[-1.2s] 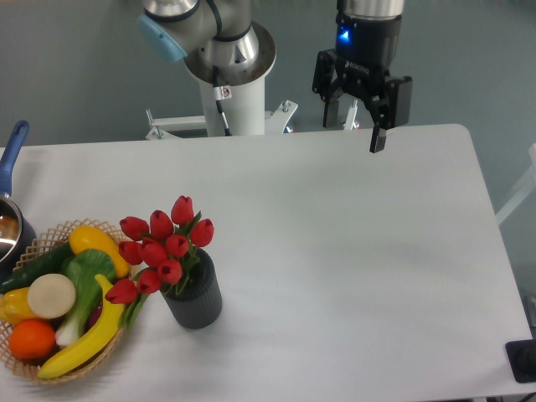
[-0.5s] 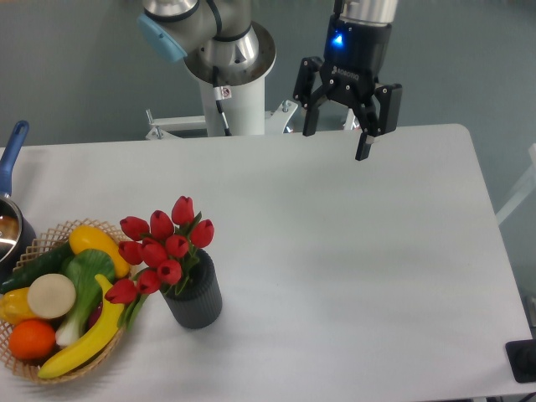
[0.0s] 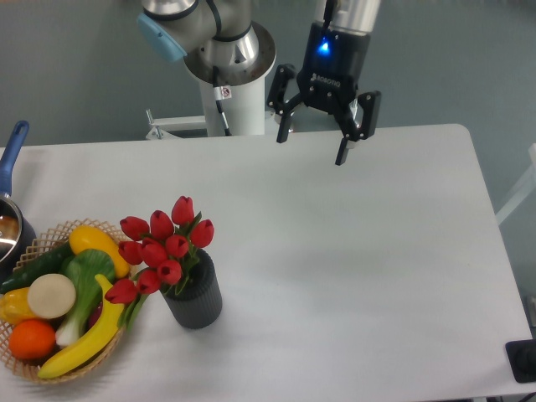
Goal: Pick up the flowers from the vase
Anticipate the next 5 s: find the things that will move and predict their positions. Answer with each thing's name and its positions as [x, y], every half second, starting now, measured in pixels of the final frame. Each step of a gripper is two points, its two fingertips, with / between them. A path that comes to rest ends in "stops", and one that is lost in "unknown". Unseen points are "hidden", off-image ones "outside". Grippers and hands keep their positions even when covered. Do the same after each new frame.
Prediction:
red tulip bouquet: [165, 258] [165, 258] [165, 258] [165, 258] [165, 258] [165, 258] [164, 259] [162, 262] [162, 267] [161, 268] [158, 269]
gripper: [337, 162]/[283, 141] [305, 174]/[255, 155] [269, 201]/[224, 177] [247, 217]/[205, 190] [231, 237]/[191, 207] [211, 259]/[173, 227] [196, 266]/[159, 230] [190, 275]/[154, 237] [191, 284]/[154, 245] [186, 285]/[156, 252] [181, 282]/[159, 257]

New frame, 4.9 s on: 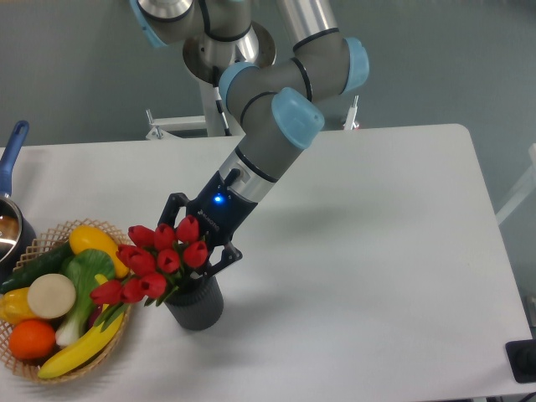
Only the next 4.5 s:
red tulip bouquet: [157, 269] [159, 269] [162, 261] [173, 245] [182, 234] [191, 224] [200, 213] [213, 202] [221, 205] [233, 199]
gripper: [181, 282]/[159, 258] [181, 280]/[160, 256] [183, 276]/[161, 251] [193, 257]/[168, 231] [200, 247]/[174, 219] [204, 240]/[176, 211] [211, 231]/[183, 201] [222, 222]/[195, 191] [233, 215]/[205, 185] [246, 211]/[219, 184]

